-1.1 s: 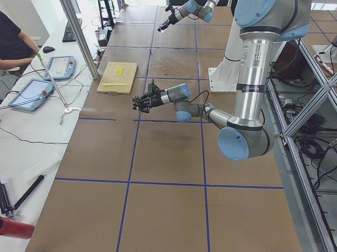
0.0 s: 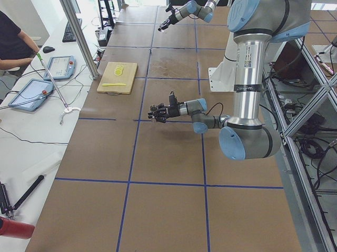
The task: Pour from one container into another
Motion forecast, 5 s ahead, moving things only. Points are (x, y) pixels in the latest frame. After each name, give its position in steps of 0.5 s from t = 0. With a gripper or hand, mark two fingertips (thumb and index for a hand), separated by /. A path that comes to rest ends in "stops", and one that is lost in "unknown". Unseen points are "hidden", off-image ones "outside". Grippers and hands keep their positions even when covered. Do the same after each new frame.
steel jigger measuring cup: (153, 113) (156, 115) (159, 116) (160, 117) stops
small clear glass: (161, 29) (162, 31) (163, 32) (163, 33) (163, 33) (163, 33) (164, 34) (165, 35) (166, 36) (166, 37) (167, 39)
robot's left gripper: (149, 117)/(149, 115) (153, 119)/(153, 117) (154, 120)/(154, 118) (155, 120)/(155, 118) (156, 121)/(156, 118) (156, 122)/(156, 117) (158, 123)/(158, 114) (161, 124)/(162, 113) (164, 124)/(166, 114) (170, 120)/(173, 110) (173, 118)/(177, 108)
robot's right gripper: (159, 31)/(160, 29) (160, 33)/(161, 30) (161, 34)/(162, 31) (161, 34)/(162, 31) (161, 34)/(162, 31) (161, 34)/(162, 32) (162, 36)/(163, 33) (163, 37)/(164, 34) stops

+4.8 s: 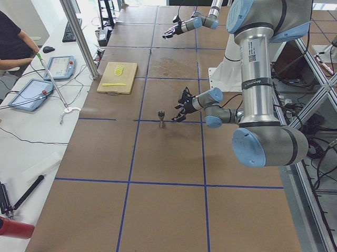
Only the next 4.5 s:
small clear glass: (166, 37) (169, 41) (172, 46) stops
human hand on the right: (38, 51)/(38, 54) (38, 51)/(38, 54) (38, 51)/(38, 54) (38, 51)/(38, 54) (38, 51)/(38, 54) (44, 46)/(44, 48) (54, 36)/(55, 36) (64, 26)/(67, 25) (66, 24)/(70, 22) (66, 24)/(70, 22)
robot's left gripper: (172, 120)/(175, 109) (174, 116)/(178, 105) (174, 113)/(178, 102) (173, 113)/(178, 102) (173, 112)/(178, 102) (172, 112)/(177, 101) (171, 110)/(176, 99) (160, 102)/(169, 91) (143, 119)/(155, 109) (139, 128)/(151, 118)
robot's right gripper: (163, 38)/(165, 35) (166, 41)/(167, 38) (169, 46)/(170, 43) (169, 45)/(170, 41) stops

